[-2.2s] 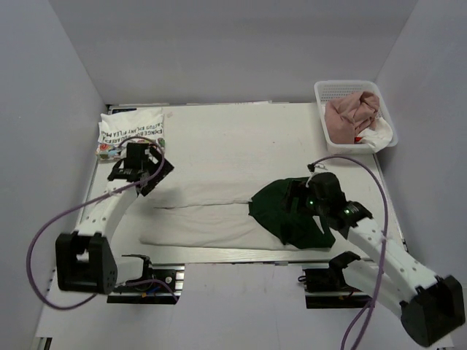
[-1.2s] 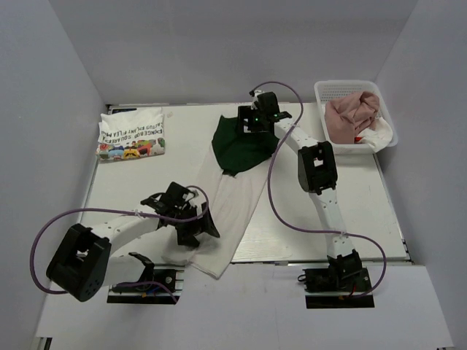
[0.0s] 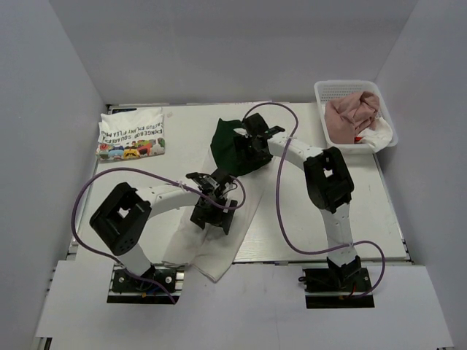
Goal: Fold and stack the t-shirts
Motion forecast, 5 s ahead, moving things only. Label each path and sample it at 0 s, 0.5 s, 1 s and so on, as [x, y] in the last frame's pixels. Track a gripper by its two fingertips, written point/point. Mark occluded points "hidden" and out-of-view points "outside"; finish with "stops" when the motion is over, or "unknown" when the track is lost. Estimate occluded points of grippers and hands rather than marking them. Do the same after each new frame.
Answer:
white and green Charlie Brown t-shirt: [228, 193] [247, 188] [254, 187] [254, 187] [254, 187] [254, 187] [254, 187] [254, 187] [254, 187] [253, 177] [252, 163]
robot's left gripper: [206, 228]/[228, 234] [246, 218]/[267, 221] [242, 217]/[263, 221] [213, 224]/[236, 227] [197, 234]/[221, 232] [201, 235]/[224, 233] [213, 251]/[232, 251] [229, 262]/[239, 263] [235, 263]/[235, 263] [241, 233]/[241, 233] [238, 184]/[238, 184]
robot's right gripper: [240, 163]/[259, 160] [243, 141]/[261, 139] [250, 141]/[268, 138] [254, 134]/[273, 130] [250, 150]/[269, 145] [272, 162]/[293, 162] [278, 197]/[298, 200] [279, 237]/[297, 241] [288, 260]/[290, 261] [280, 216]/[280, 216] [279, 178]/[279, 178]

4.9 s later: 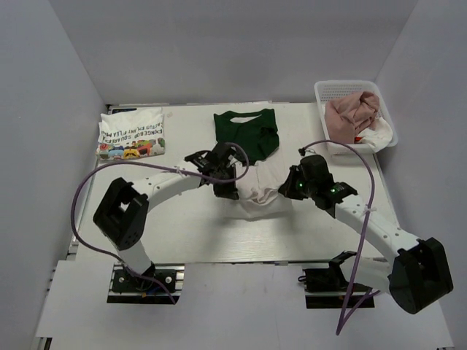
white and green Charlie Brown t-shirt: [252, 165] [251, 158] [251, 155] [251, 155] [251, 155] [252, 156] [252, 160] [253, 169] [256, 177] [254, 169] [253, 161]
robot's left gripper: [237, 198]/[237, 198] [236, 161]/[236, 161] [229, 160]/[233, 159] [202, 172]/[223, 165] [210, 189]/[229, 183] [221, 197]/[235, 192] [227, 202]/[227, 202] [223, 200]/[223, 200] [220, 177]/[220, 177] [220, 147]/[220, 147] [221, 138]/[221, 138]
robot's right gripper: [280, 190]/[280, 190] [273, 156]/[273, 156] [267, 151]/[270, 152] [251, 164]/[268, 167] [266, 168]/[285, 172] [280, 192]/[284, 193] [282, 194]/[282, 194] [288, 199]/[288, 199] [292, 174]/[292, 174] [285, 145]/[285, 145] [277, 138]/[277, 138]

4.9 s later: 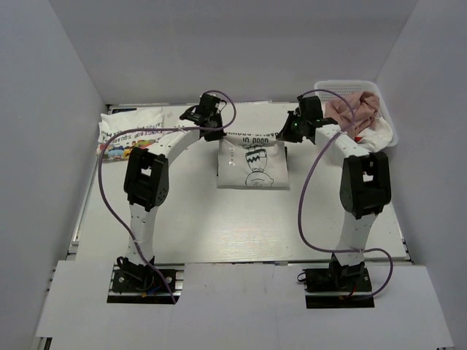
white and green Charlie Brown t-shirt: [253, 161] [253, 159] [255, 155] [257, 157] [257, 157] [257, 157] [244, 155] [195, 136] [159, 122] [147, 121] [141, 124]
robot's left gripper: [221, 138]/[221, 138] [228, 136]/[228, 136] [232, 125]/[232, 125] [222, 132]/[240, 131] [220, 145]/[239, 146] [229, 154]/[239, 155] [226, 150]/[227, 150] [170, 115]/[172, 115] [140, 99]/[141, 100] [120, 105]/[121, 106] [111, 124]/[113, 124]
robot's right gripper: [278, 137]/[278, 137] [278, 138]/[278, 138] [288, 136]/[288, 136] [281, 133]/[298, 143] [283, 135]/[300, 143] [284, 137]/[302, 145] [291, 147]/[310, 155] [295, 158]/[315, 165] [296, 158]/[316, 165] [294, 156]/[314, 163] [292, 152]/[312, 159]

